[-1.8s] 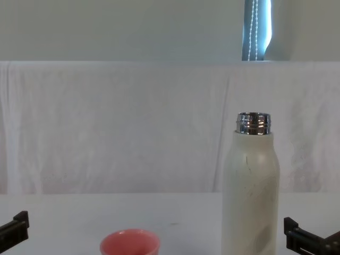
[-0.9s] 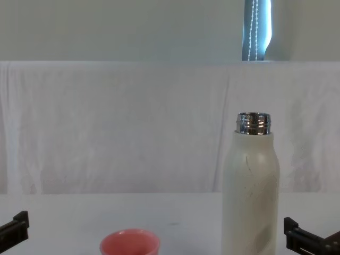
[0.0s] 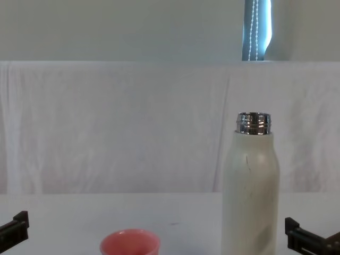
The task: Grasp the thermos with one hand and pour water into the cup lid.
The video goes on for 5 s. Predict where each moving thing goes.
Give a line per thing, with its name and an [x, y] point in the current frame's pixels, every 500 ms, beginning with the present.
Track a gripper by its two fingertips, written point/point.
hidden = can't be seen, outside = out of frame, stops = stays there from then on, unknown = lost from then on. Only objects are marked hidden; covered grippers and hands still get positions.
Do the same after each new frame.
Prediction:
white thermos bottle: [251, 196] [251, 196] [251, 196] [249, 195] [248, 194] [249, 195] [250, 195] [249, 195] [246, 195] [247, 188] [249, 178]
robot's right gripper: [287, 214]/outside [272, 212]/[325, 205] [250, 205]/[301, 198] [233, 203]/[284, 193] [224, 198]/[274, 188] [227, 200]/[276, 192] [228, 197]/[275, 190] [221, 196]/[267, 190] [217, 195]/[262, 190] [219, 193]/[263, 188] [220, 172]/[265, 165]

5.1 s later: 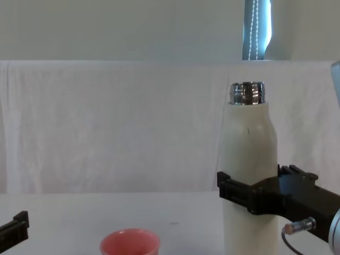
white thermos bottle: [250, 176] [243, 175] [237, 174] [230, 175] [222, 180] [218, 183] [219, 186] [220, 191] [226, 195] [230, 198] [227, 201]
robot's right gripper: [220, 169]/[265, 161] [216, 164]/[261, 154] [210, 169]/[255, 152] [202, 181]/[244, 151] [197, 196]/[233, 157] [196, 198]/[226, 153] [198, 205]/[221, 154] [201, 216]/[217, 163] [210, 220]/[220, 167] [215, 226]/[223, 174] [213, 228]/[219, 175]

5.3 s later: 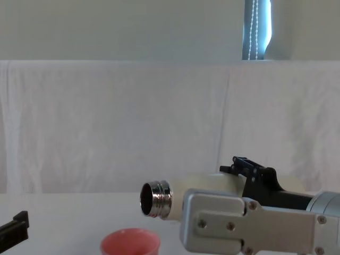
white thermos bottle: [225, 202] [224, 199] [223, 196] [222, 193] [222, 191] [222, 191] [222, 190] [221, 187] [221, 183] [223, 178] [228, 178]
robot's right gripper: [212, 227]/[218, 173] [212, 225]/[216, 171] [212, 221]/[215, 167] [212, 218]/[214, 164] [212, 218]/[213, 164] [212, 218]/[213, 165] [211, 218]/[213, 164] [208, 214]/[215, 160] [206, 209]/[213, 155] [209, 203]/[220, 149] [212, 200]/[233, 150]

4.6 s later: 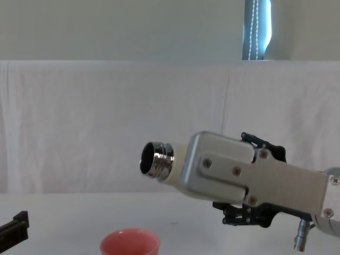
white thermos bottle: [224, 177] [229, 179] [232, 177] [235, 172] [240, 170] [246, 172] [251, 172] [251, 174] [243, 180] [240, 187] [238, 190]
robot's right gripper: [210, 203]/[224, 149] [212, 198]/[235, 149] [207, 193]/[237, 151] [203, 180]/[239, 149] [209, 172]/[248, 152] [220, 166]/[259, 160] [224, 162]/[263, 158] [226, 165]/[264, 160] [217, 171]/[256, 166] [214, 183]/[253, 177] [213, 188]/[252, 182]

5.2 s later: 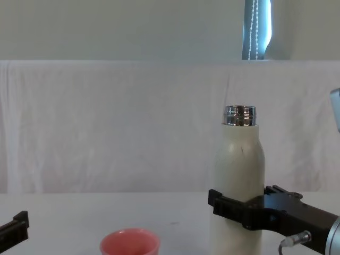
white thermos bottle: [237, 191] [237, 192] [238, 193] [239, 194] [239, 194] [242, 194] [245, 194] stops
robot's right gripper: [212, 188]/[250, 182] [212, 190]/[251, 184] [211, 191]/[251, 185] [211, 191]/[251, 185] [214, 190]/[254, 184] [225, 194]/[265, 188] [235, 195]/[276, 188] [251, 195]/[293, 188] [267, 198]/[315, 188] [287, 211]/[337, 203] [288, 221]/[337, 215]

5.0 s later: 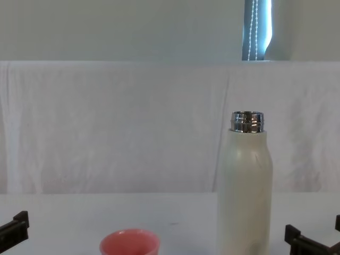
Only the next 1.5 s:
robot's right gripper: [288, 221]/[337, 215] [277, 223]/[327, 217] stops

